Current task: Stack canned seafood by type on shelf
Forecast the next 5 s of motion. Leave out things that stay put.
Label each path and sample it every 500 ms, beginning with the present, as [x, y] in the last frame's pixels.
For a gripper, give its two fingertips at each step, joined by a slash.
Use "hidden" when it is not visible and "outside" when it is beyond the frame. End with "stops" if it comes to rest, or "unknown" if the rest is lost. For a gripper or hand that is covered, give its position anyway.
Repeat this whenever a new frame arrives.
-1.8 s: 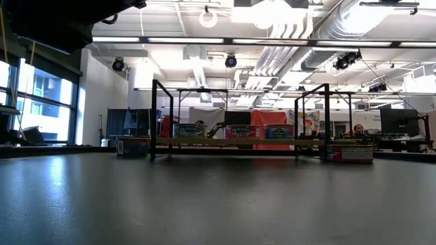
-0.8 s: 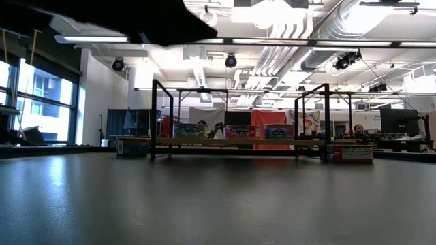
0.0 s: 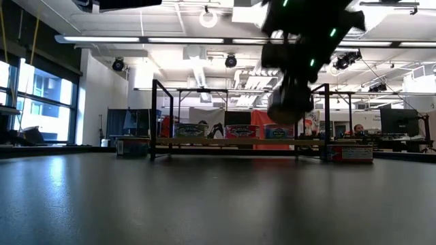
blue tuna can: [285, 110] [291, 123] [295, 131] stops
left gripper: outside outside outside [211, 14]/[209, 10] [190, 44]/[189, 40] [154, 94]/[155, 91] [118, 144]/[121, 141] [127, 134]/[129, 131] [126, 135]/[128, 131] [125, 133]/[127, 130] [131, 123]/[133, 119]
right gripper: [278, 103]/[282, 120] [272, 96]/[274, 116] [280, 86]/[282, 99] [291, 84]/[294, 89] [288, 91]/[290, 96] [280, 100]/[282, 104] [272, 108]/[275, 112] [272, 65]/[270, 93] [414, 76]/[417, 82] outside outside

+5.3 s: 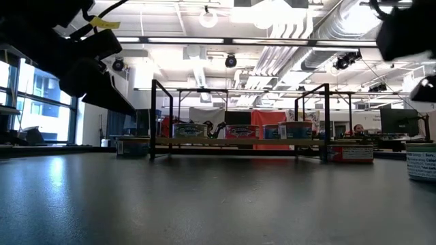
green tuna can: [432, 162] [245, 153] [227, 152] [210, 152] [193, 152] [196, 152] [200, 152] [198, 152] [200, 152] [200, 152] [215, 145]
left gripper: [134, 116]/[136, 113] [137, 110]/[140, 106] [166, 120]/[170, 116] [162, 124]/[166, 116] [159, 127]/[163, 115] [185, 147]/[190, 134] [199, 143]/[202, 137] [198, 137]/[201, 132] [192, 151]/[197, 143] [196, 149]/[199, 144] [213, 135]/[215, 131]
right gripper: [411, 95]/[413, 100] [264, 91]/[267, 97] [251, 134]/[254, 138] [222, 121]/[225, 126] [194, 109]/[197, 113] [238, 120]/[241, 125] [234, 116]/[241, 126] [223, 115]/[235, 135] [219, 112]/[230, 134] [218, 110]/[233, 136] [221, 129]/[238, 158]

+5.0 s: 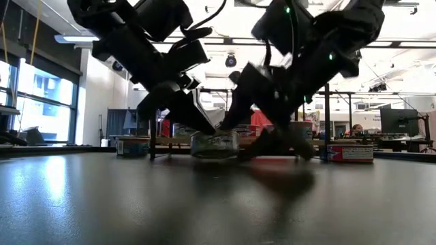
green tuna can: [215, 145] [218, 139] [225, 117] [206, 69] [186, 112] [191, 114] [194, 117] [193, 121] stops
left gripper: [213, 135]/[215, 131] [216, 127]/[219, 123] [190, 95]/[195, 90] [140, 91]/[142, 88] [132, 97]/[135, 93] [131, 95]/[134, 92] [130, 95]/[133, 91] [130, 95]/[133, 91] [125, 96]/[128, 93] [124, 85]/[127, 80] [129, 63]/[131, 57]
right gripper: [221, 129]/[238, 158] [230, 123]/[229, 153] [238, 102]/[232, 129] [212, 60]/[208, 82] [188, 101]/[191, 121] [193, 102]/[197, 121] [200, 102]/[204, 120] [200, 102]/[204, 118] [212, 98]/[216, 106] [236, 94]/[239, 98] [262, 92]/[264, 97]

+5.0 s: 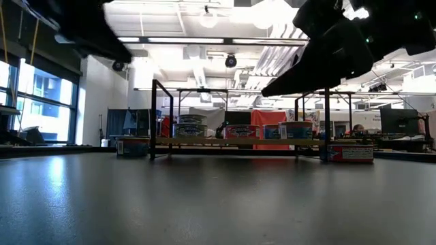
green tuna can: hidden hidden hidden [61, 153] [139, 152] [142, 152] [148, 148] [173, 115] [180, 115] [188, 115] [191, 115]
left gripper: [129, 63]/[131, 57] outside outside [56, 131]/[63, 125] [141, 128]/[146, 121] [144, 156]/[154, 143] [142, 141]/[148, 133] [166, 110]/[171, 105] [176, 111]/[181, 106] [186, 111]/[190, 107] [192, 105]/[195, 102]
right gripper: [262, 92]/[264, 97] [259, 93]/[261, 98] [256, 95]/[259, 99] [255, 95]/[258, 100] [255, 95]/[258, 100] [255, 95]/[258, 100] [254, 95]/[258, 100] [255, 96]/[258, 101] [255, 97]/[259, 102] [256, 99]/[259, 104] [275, 104]/[278, 109]

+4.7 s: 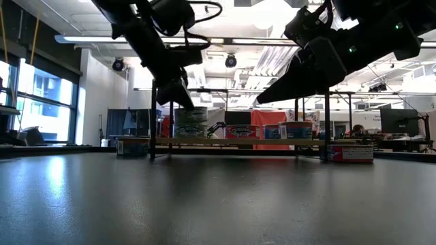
red tuna can: [350, 153] [350, 153] [350, 153] [349, 153] [344, 154] [339, 155] [307, 155] [266, 155] stops
left gripper: [190, 111]/[194, 108] [192, 101]/[196, 98] [195, 91]/[199, 88] [196, 85]/[200, 82] [192, 91]/[196, 88] [188, 98]/[192, 94] [187, 100]/[191, 96] [200, 106]/[204, 100] [255, 133]/[262, 123] [259, 146]/[265, 139] [252, 143]/[259, 136]
right gripper: [256, 99]/[260, 104] [287, 108]/[291, 112] [318, 116]/[322, 120] [343, 123]/[347, 126] [344, 122]/[348, 125] [344, 120]/[349, 124] [320, 91]/[325, 95] [290, 64]/[294, 70] [298, 111]/[302, 115] [321, 91]/[325, 95] [324, 98]/[329, 103]

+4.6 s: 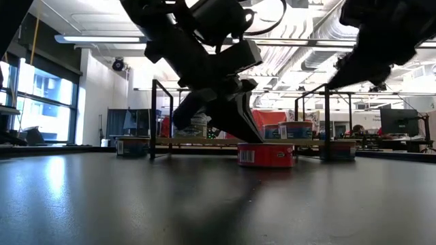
red tuna can: [266, 155] [266, 155] [265, 155] [264, 155] [264, 155] [266, 156] [262, 149] [253, 138] [243, 127] [222, 145] [208, 156]
left gripper: [259, 148]/[264, 141] [250, 142]/[257, 135] [242, 137]/[250, 130] [248, 125]/[255, 117] [269, 137]/[270, 131] [277, 151]/[279, 145] [273, 141]/[278, 136] [263, 126]/[268, 120] [253, 111]/[258, 104] [255, 103]/[259, 97] [198, 123]/[202, 118]
right gripper: [326, 86]/[330, 90] [323, 101]/[329, 106] [320, 117]/[328, 122] [331, 127]/[338, 132] [359, 123]/[364, 128] [367, 118]/[403, 119] [345, 115]/[390, 121] [307, 110]/[336, 129] [269, 106]/[283, 137] [245, 111]/[252, 147] [251, 129]/[254, 146]

